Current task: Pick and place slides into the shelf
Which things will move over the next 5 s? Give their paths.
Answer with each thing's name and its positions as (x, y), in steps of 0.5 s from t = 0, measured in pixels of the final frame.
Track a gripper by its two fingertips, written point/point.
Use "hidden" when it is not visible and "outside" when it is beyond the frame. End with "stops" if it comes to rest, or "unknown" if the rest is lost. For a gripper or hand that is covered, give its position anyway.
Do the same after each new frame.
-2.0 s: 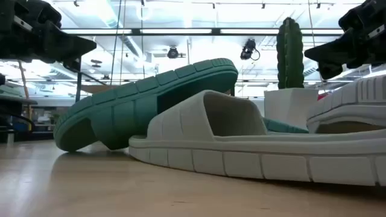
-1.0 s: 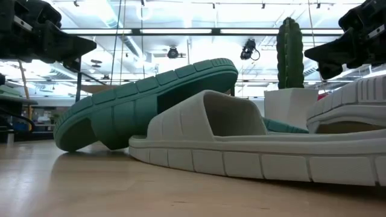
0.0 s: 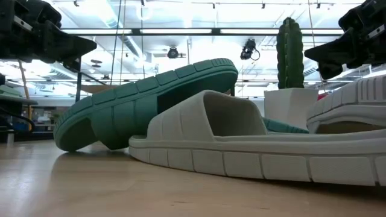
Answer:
robot's left gripper: (94, 46)/(93, 45) (94, 46)/(93, 45) (94, 46)/(93, 45) (94, 47)/(93, 45) (94, 48)/(93, 46) (94, 48)/(93, 47) (94, 49)/(93, 48) (94, 49)/(93, 47) (97, 47)/(96, 45) (101, 50)/(100, 48) (100, 50)/(100, 48)

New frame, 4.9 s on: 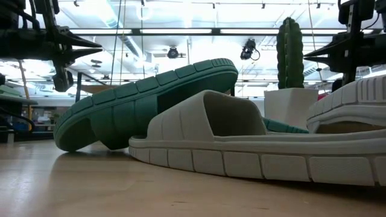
robot's left gripper: (100, 51)/(100, 48) (101, 51)/(100, 48) (99, 26)/(98, 22) (108, 5)/(107, 2) outside outside (138, 1)/outside outside outside outside outside
robot's right gripper: (303, 49)/(303, 51) (304, 50)/(304, 52) (303, 33)/(302, 35) outside outside outside outside outside outside (244, 42)/(212, 29) (233, 83)/(203, 65)

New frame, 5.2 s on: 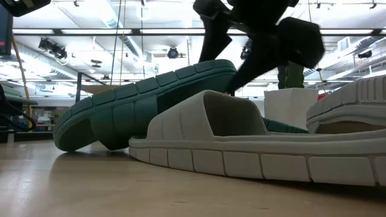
green slide sandal: (146, 104) (144, 105) (141, 72) (142, 6) (158, 2) hidden hidden hidden hidden hidden hidden
robot's right gripper: (221, 80)/(194, 62) (203, 96)/(184, 79) (196, 72)/(192, 68) outside outside outside outside outside outside outside outside

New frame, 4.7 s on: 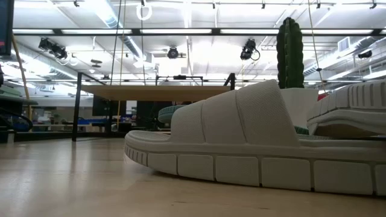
green slide sandal: hidden hidden hidden hidden hidden hidden hidden hidden hidden (210, 22) (207, 41)
robot's left gripper: outside outside outside outside outside outside outside outside outside (202, 7)/(202, 4) (200, 35)/(200, 32)

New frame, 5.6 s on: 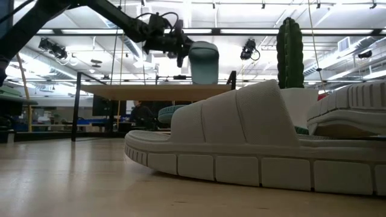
green slide sandal: (204, 63) (201, 57) (207, 56) (212, 65) (211, 71) (209, 72) (209, 68) (211, 67) (212, 72) (212, 75) (213, 75)
robot's left gripper: (202, 47)/(202, 45) (198, 43)/(198, 40) (205, 42)/(204, 39) (209, 54)/(210, 51) (207, 66)/(207, 64) (204, 71)/(204, 68) (203, 66)/(204, 63) (206, 68)/(207, 66) (207, 72)/(208, 70) (209, 81)/(210, 79) (210, 86)/(211, 81)

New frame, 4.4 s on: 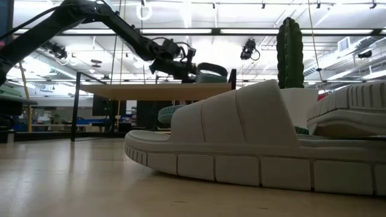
robot's left gripper: (208, 79)/(209, 77) (210, 85)/(211, 81) (209, 92)/(212, 83) (209, 93)/(213, 83) (199, 98)/(204, 87) (188, 70)/(193, 63) (186, 29)/(189, 23) (177, 31)/(180, 27) (154, 65)/(155, 64) (145, 83)/(142, 83) (155, 74)/(149, 76)
robot's right gripper: outside outside outside outside outside outside (271, 3)/(279, 4) (284, 4)/(290, 12) outside/(284, 5) outside/(277, 4) outside/(273, 5)

